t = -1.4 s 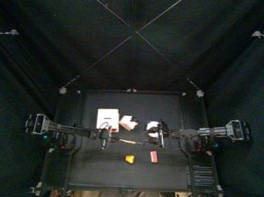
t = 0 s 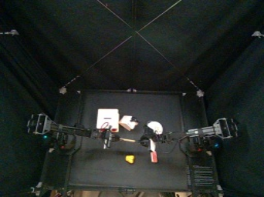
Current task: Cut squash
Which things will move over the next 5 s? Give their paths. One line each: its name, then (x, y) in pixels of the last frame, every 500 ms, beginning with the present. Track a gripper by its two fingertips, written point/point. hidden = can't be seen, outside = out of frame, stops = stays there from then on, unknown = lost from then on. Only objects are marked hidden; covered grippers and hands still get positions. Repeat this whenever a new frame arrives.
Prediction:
wooden toy knife: (130, 141) (131, 141) (130, 143) (130, 148) (130, 152) (130, 156) stops
robot's left gripper: (122, 140)/(122, 140) (123, 140)/(122, 140) (122, 142)/(122, 143) (120, 147)/(120, 148) (121, 153)/(121, 153) (122, 155)/(121, 155) (121, 158)/(121, 159) stops
robot's right gripper: (139, 145)/(139, 138) (139, 143)/(139, 140) (138, 143)/(139, 140) (138, 148)/(138, 145) (138, 154)/(139, 151) (139, 160)/(139, 157) (139, 164)/(139, 161) (139, 165)/(139, 162) (139, 164)/(139, 161) stops

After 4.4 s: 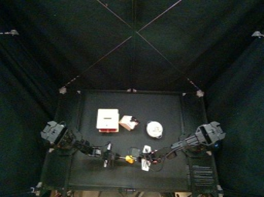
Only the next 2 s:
yellow toy squash half: (130, 157) (130, 157) (130, 157) (130, 156) (131, 150)
yellow toy squash half: (130, 160) (130, 160) (130, 160) (129, 162) (126, 169)

